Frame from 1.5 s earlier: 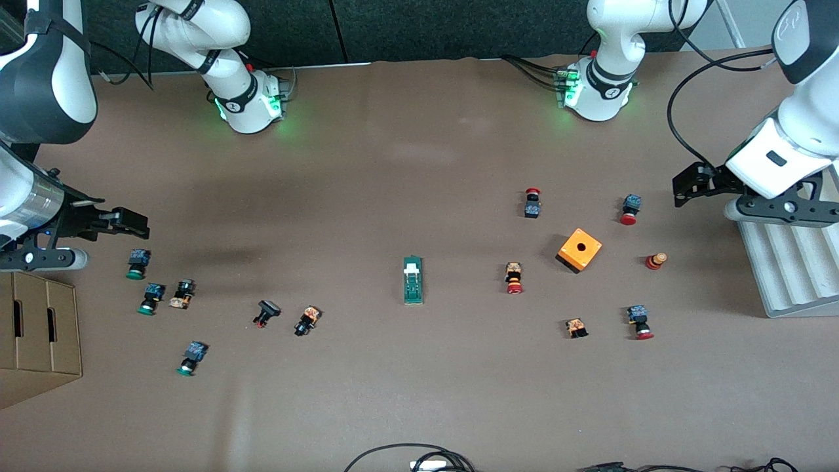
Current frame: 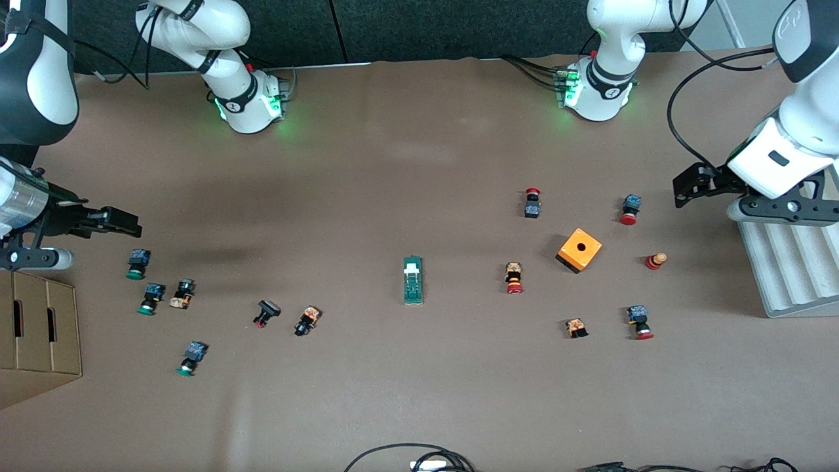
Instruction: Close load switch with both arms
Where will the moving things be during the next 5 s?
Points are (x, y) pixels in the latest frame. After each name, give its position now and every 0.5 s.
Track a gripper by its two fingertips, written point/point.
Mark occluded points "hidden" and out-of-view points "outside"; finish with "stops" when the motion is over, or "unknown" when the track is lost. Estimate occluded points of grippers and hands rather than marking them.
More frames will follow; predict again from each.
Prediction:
robot's left gripper: (678, 204)/(733, 207) (622, 199)/(675, 196) (561, 193)/(611, 187) (490, 211)/(536, 204) (437, 221)/(480, 213) (411, 235)/(451, 226) (392, 237)/(429, 228) (391, 244)/(425, 239) (398, 252)/(430, 248) (401, 258)/(430, 254) (399, 263)/(424, 260)
robot's right gripper: (92, 233)/(138, 233) (93, 234)/(139, 233) (95, 235)/(140, 233) (101, 235)/(145, 233) (103, 235)/(147, 233) (115, 236)/(159, 232) (112, 242)/(156, 236) stops

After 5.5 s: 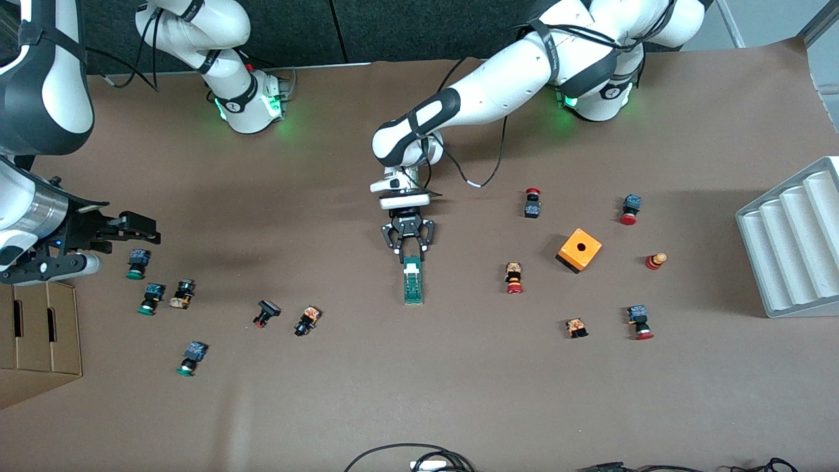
robot's right gripper: (113, 248)/(158, 240) (115, 249)/(159, 240) (144, 262)/(187, 252) (203, 274)/(244, 258) (234, 292)/(271, 272) (268, 303)/(298, 272) (299, 310)/(326, 276) (313, 315)/(334, 280) (347, 308)/(364, 274) (364, 299)/(378, 265) (383, 293)/(394, 259)

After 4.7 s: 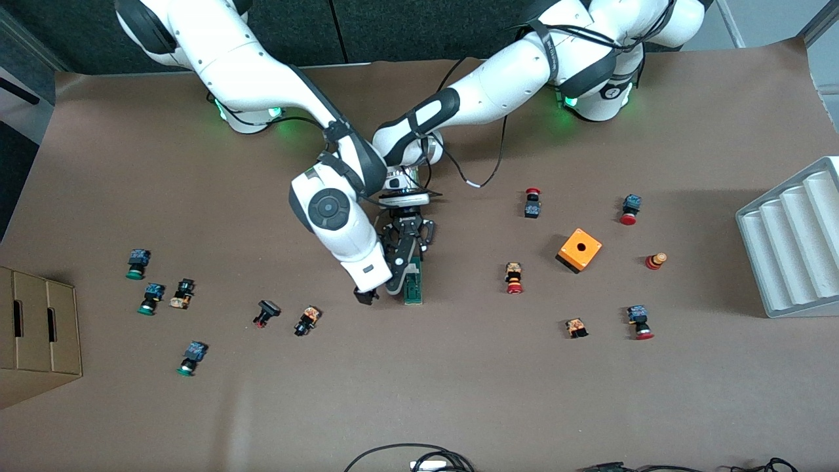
robot's right gripper: (375, 295)/(387, 262) (392, 290)/(401, 257) (398, 286)/(407, 253) (397, 286)/(406, 254) (400, 291)/(408, 259) (401, 293)/(409, 262) stops

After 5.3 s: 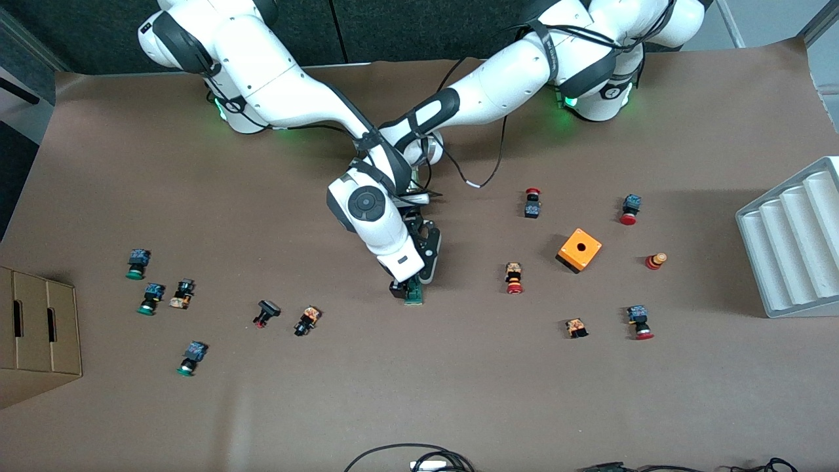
robot's right gripper: (409, 290)/(415, 265) (409, 290)/(415, 265) (409, 290)/(415, 266) (409, 291)/(415, 267) (402, 305)/(408, 281) (402, 306)/(408, 282) (402, 306)/(409, 283) (404, 307)/(410, 284) (406, 309)/(413, 286) stops

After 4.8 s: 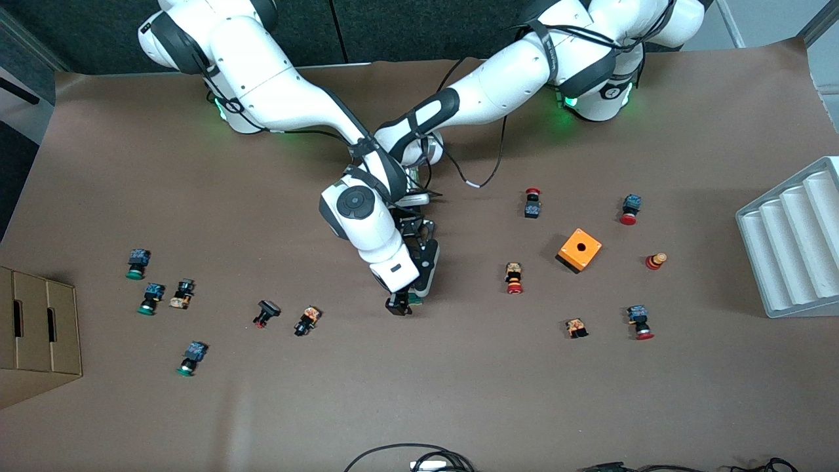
robot's right gripper: (409, 311)/(415, 288) (410, 314)/(416, 291) (409, 316)/(416, 293) (410, 318)/(417, 295) (411, 320)/(418, 297) (411, 321)/(418, 298) (408, 327)/(419, 295) (411, 317)/(426, 283) (407, 298)/(425, 264) (388, 292)/(410, 256) (332, 304)/(361, 268)

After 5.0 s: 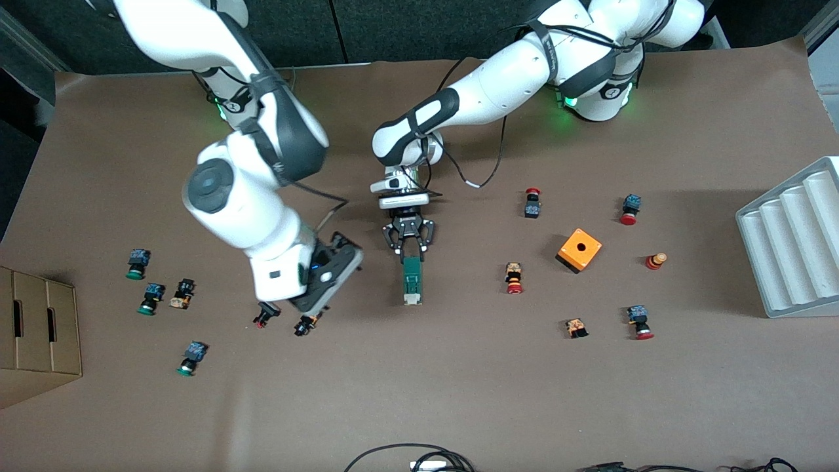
robot's left gripper: (405, 265)/(422, 263) (405, 265)/(422, 263) (405, 265)/(422, 263) (405, 265)/(422, 263) (405, 265)/(422, 263) (405, 265)/(422, 263) (398, 262)/(428, 259) (397, 262)/(429, 258) (399, 258)/(431, 250) (398, 252)/(430, 244) (403, 237)/(435, 235)
robot's right gripper: (328, 304)/(358, 269) (271, 301)/(305, 269) (240, 285)/(280, 266) (172, 271)/(216, 265) (135, 264)/(181, 261) (104, 261)/(150, 261) (105, 259)/(151, 258) (89, 260)/(135, 258) (89, 260)/(135, 257) (88, 259)/(135, 256) (99, 243)/(147, 237)

